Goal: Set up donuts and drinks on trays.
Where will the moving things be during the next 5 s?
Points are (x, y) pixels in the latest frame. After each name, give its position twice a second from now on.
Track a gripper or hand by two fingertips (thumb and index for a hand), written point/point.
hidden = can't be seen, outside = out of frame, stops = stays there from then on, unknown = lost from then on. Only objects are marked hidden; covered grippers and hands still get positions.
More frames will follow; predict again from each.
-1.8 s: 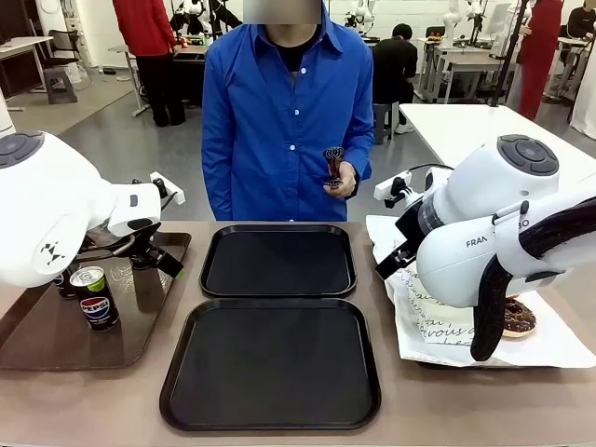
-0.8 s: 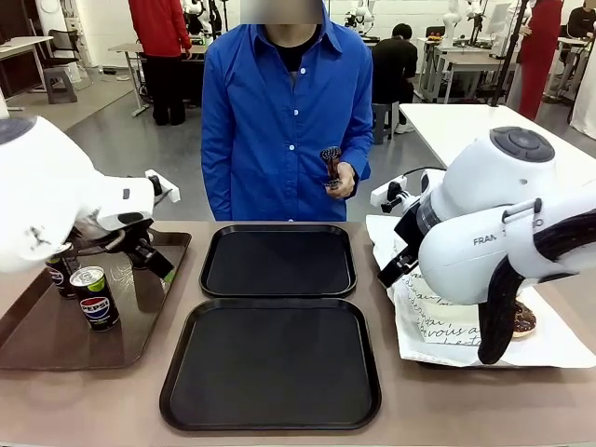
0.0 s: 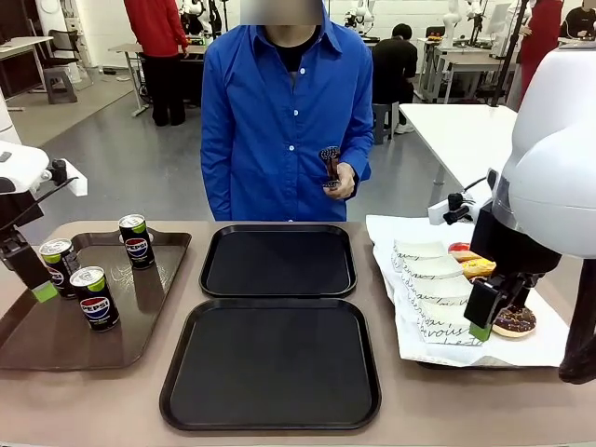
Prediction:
red-glazed donut: (471, 253) (471, 253) (471, 253) (471, 253) (471, 253) (471, 253) (471, 253) (470, 251) (470, 230) (459, 195) (429, 178)
white paper box with script: (420, 255) (420, 255) (420, 255) (420, 255) (420, 255) (420, 255) (420, 255) (420, 255) (420, 256) (405, 249) (370, 231)
metal tongs: (331, 169) (331, 169) (332, 170) (332, 170) (338, 172) (394, 180) (483, 197) (513, 207) (502, 202) (471, 190) (441, 182)
hand on the left: outside outside outside outside outside outside outside outside outside (270, 198)/(266, 206) (286, 196)/(287, 208)
hand on the right: (338, 170)/(323, 189) (337, 170)/(322, 190) (338, 171)/(323, 191) (339, 171)/(323, 191) (345, 172)/(331, 192) (393, 176)/(394, 196) (475, 187)/(491, 205) (510, 199)/(524, 216) (501, 195)/(511, 209) (472, 183)/(480, 197) (444, 179)/(447, 194)
robot's left gripper: (48, 296)/(23, 268) (25, 258)/(20, 248) outside outside outside outside outside outside outside outside (52, 208)/(3, 216)
robot's right gripper: (514, 305)/(479, 335) (536, 301)/(506, 302) outside outside outside outside outside stops

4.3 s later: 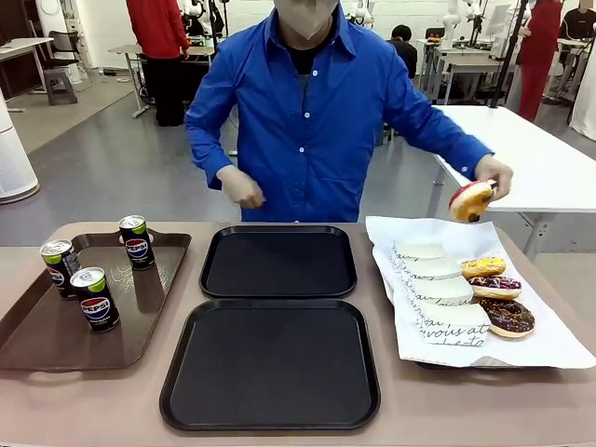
red-glazed donut: (471, 202) (441, 185) (410, 168) (341, 165) (284, 181) (280, 191) (291, 205) (308, 238) (323, 265) stops
white paper box with script: (419, 256) (384, 238) (349, 220) (300, 211) (276, 214) (280, 214) (289, 223) (307, 252) (322, 275) stops
metal tongs: (482, 194) (453, 185) (423, 177) (371, 178) (336, 184) (339, 185) (350, 180) (363, 172) (369, 172) (363, 167) (357, 162)
hand on the left: (264, 198)/(258, 206) (280, 197)/(278, 207) (296, 195)/(299, 209) (280, 194)/(282, 208) (257, 194)/(256, 207) (260, 195)/(260, 206) (270, 205)/(270, 215) (286, 234)/(288, 247) (290, 246)/(290, 261) (245, 193)/(241, 200) outside
hand on the right: (483, 184)/(494, 198) (455, 180)/(460, 195) (427, 177)/(427, 193) (378, 177)/(374, 192) (344, 182)/(339, 192) (344, 182)/(338, 191) (356, 180)/(351, 192) (373, 177)/(370, 194) (368, 174)/(370, 194) (359, 171)/(355, 192) (348, 170)/(338, 186)
robot's left gripper: outside (26, 170)/outside (78, 247)/(26, 248) (83, 251)/(33, 252) (82, 251)/(32, 252) (90, 259)/(40, 256) (97, 274)/(47, 273) (105, 283)/(54, 283) (116, 290)/(67, 290) (116, 286)/(67, 288) (119, 290)/(70, 292)

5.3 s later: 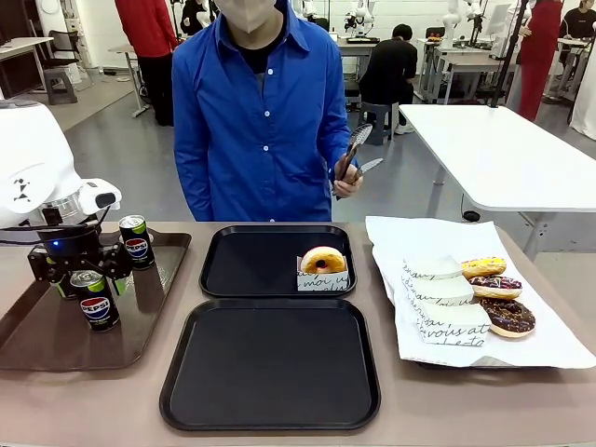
Pepsi can: (95, 299) (95, 299) (94, 300) (83, 285) (73, 271) (65, 258) (59, 256) (55, 261) (50, 265) (63, 272) (69, 268)
yellow-glazed donut: (482, 269) (482, 269) (482, 269) (482, 269) (481, 268) (479, 268) (470, 245) (458, 209) (445, 172) (427, 155) (342, 134)
white paper box with script: (432, 275) (432, 275) (432, 275) (432, 275) (432, 275) (432, 275) (431, 274) (429, 273) (428, 272) (415, 245) (284, 207)
metal tongs: (354, 162) (362, 167) (387, 177) (466, 197) (499, 211) (517, 222) (507, 216) (477, 199) (447, 182) (433, 174) (369, 158)
hand on the left: outside outside outside outside outside (236, 223)/(229, 230) (276, 231)/(269, 239) (342, 245)/(336, 253) (409, 259)/(403, 268) (401, 238)/(401, 253) (264, 187)/(267, 202)
hand on the right: (343, 168)/(334, 183) (347, 170)/(339, 185) (383, 176)/(382, 192) (465, 187)/(484, 201) (497, 198)/(518, 214) (515, 210)/(531, 228) (504, 207)/(515, 225) (475, 196)/(479, 211) (446, 185)/(443, 197) (433, 177)/(430, 191) (379, 160)/(375, 173)
robot's left gripper: (120, 292)/(71, 294) (115, 293)/(81, 294) (101, 297)/(92, 297) (103, 284)/(71, 284) (82, 231)/(43, 231) (85, 244)/(47, 244) (133, 251)/(100, 248) (201, 258)/(175, 252) (114, 255)/(85, 251) (82, 263)/(51, 260) (90, 261)/(59, 257)

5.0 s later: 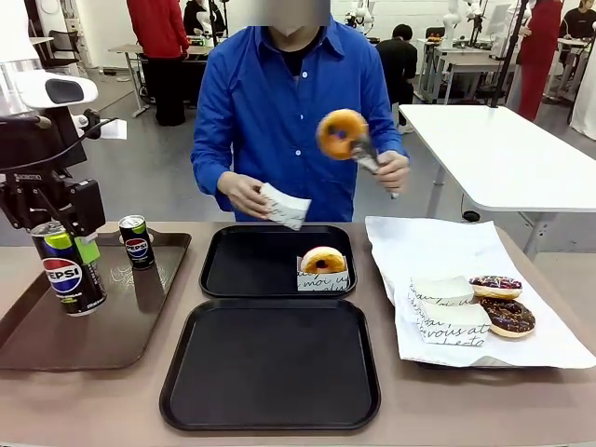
Pepsi can: (69, 268) (69, 267) (83, 263) (83, 258) (61, 251) (38, 244) (131, 237) (210, 237) (214, 235) (216, 240) (218, 245)
yellow-glazed donut: (342, 134) (270, 175) (269, 191) (280, 230) (307, 303) (333, 376) stops
white paper box with script: (284, 207) (269, 205) (272, 212) (283, 244) (307, 314) (331, 384) stops
metal tongs: (369, 158) (319, 179) (333, 168) (346, 162) (359, 164) (372, 167) (352, 164) (342, 156) (345, 162) (376, 174) (437, 201)
hand on the left: (264, 187)/(267, 202) (254, 189)/(251, 201) (252, 194)/(251, 206) (258, 217)/(258, 232) (277, 268)/(273, 291) (296, 318)/(288, 349) (228, 218)/(219, 224) outside outside outside outside
hand on the right: (379, 160)/(375, 173) (330, 173)/(323, 184) (341, 173)/(330, 186) (351, 172)/(338, 187) (357, 170)/(349, 187) (363, 169)/(359, 188) (347, 170)/(338, 187) (333, 161)/(328, 181) (338, 165)/(334, 184) (376, 174)/(374, 194) (438, 196)/(442, 217)
robot's left gripper: (90, 261)/(59, 257) (90, 259)/(60, 256) (98, 262)/(70, 258) (125, 247)/(98, 243) (144, 246)/(117, 240) (56, 237)/(27, 231) (142, 234)/(115, 227) (225, 236)/(201, 228) (233, 235)/(209, 227) (230, 239)/(207, 233) (238, 244)/(215, 241)

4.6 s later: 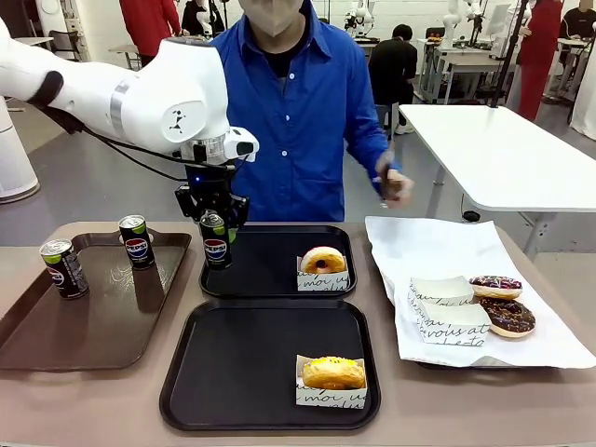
Pepsi can: (216, 241) (218, 246) (220, 251) stops
dark purple sprinkled donut: (495, 288) (494, 288) (494, 289) (489, 276) (478, 224) (464, 191) (448, 170) (429, 153) (314, 152) (267, 194) (286, 208)
white paper box with script: (441, 296) (441, 296) (441, 296) (441, 296) (440, 296) (438, 295) (436, 294) (412, 253) (280, 210) (266, 216) (286, 225)
metal tongs: (386, 177) (450, 206) (514, 236) (529, 241) (483, 209) (453, 193) (433, 186) (416, 178) (350, 174) (317, 192) (335, 182)
hand on the left: outside outside outside outside (280, 196)/(278, 205) (323, 221)/(318, 231) (394, 263)/(385, 276) (399, 238)/(399, 256) (264, 193)/(266, 210) (250, 192)/(249, 206) (263, 196)/(260, 207)
hand on the right: (387, 177)/(386, 197) (451, 201)/(456, 222) (514, 225)/(525, 247) (528, 228)/(538, 249) (474, 202)/(483, 216) (441, 188)/(446, 201) (423, 184)/(422, 197) (410, 175)/(409, 193) (360, 170)/(358, 183) (328, 183)/(325, 197) (339, 177)/(336, 194)
robot's left gripper: (231, 240)/(207, 234) (239, 247)/(216, 243) (239, 252)/(211, 246) (244, 232)/(206, 224) (224, 221)/(183, 212) (218, 226)/(176, 216) (201, 200)/(158, 195) (100, 179)/(50, 182) (75, 193)/(22, 198) (77, 192)/(25, 196) (69, 206)/(19, 208)

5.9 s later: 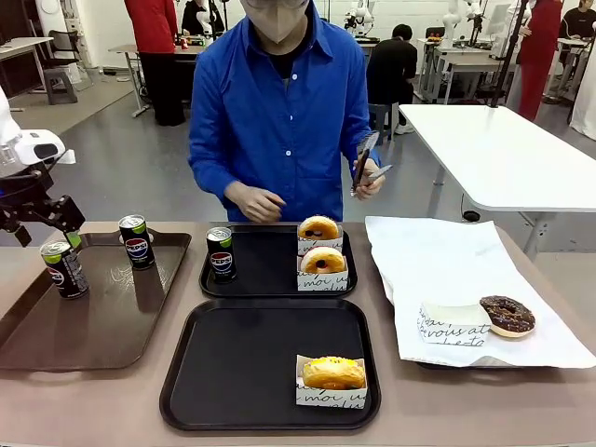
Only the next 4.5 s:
Pepsi can: (64, 269) (64, 269) (62, 270) (56, 271) (49, 273) (26, 239) (15, 228) (12, 231) (62, 242) (126, 264)
chocolate sprinkled donut: (507, 317) (507, 317) (507, 317) (507, 317) (507, 317) (510, 329) (501, 302) (485, 247) (463, 204) (448, 185)
white paper box with script: (453, 324) (453, 324) (453, 324) (453, 324) (453, 324) (454, 326) (454, 326) (452, 325) (452, 325) (430, 301)
metal tongs: (368, 165) (363, 166) (376, 178) (419, 206) (465, 253) (479, 274) (473, 260) (454, 224) (434, 194) (423, 182)
hand on the left: (285, 203)/(279, 210) (240, 215)/(233, 222) (212, 222)/(206, 228) outside outside (229, 221)/(223, 227) (259, 224)/(252, 231) (310, 228)/(300, 237) (396, 287)/(385, 299) (414, 303)/(407, 317)
hand on the right: (360, 166)/(357, 188) (348, 167)/(342, 185) (361, 175)/(355, 193) (413, 194)/(407, 216) (463, 234)/(447, 246) (475, 260)/(458, 265) (470, 251)/(452, 254) (453, 217)/(435, 222) (433, 189)/(417, 198) (422, 178)/(408, 191)
robot's left gripper: (74, 245)/(29, 244) (83, 255)/(39, 254) (80, 260)/(36, 259) (66, 265)/(55, 265) (64, 266)/(38, 267) (59, 230)/(27, 231) (12, 208)/outside (18, 215)/outside (86, 236)/(56, 231) (142, 262)/(116, 252)

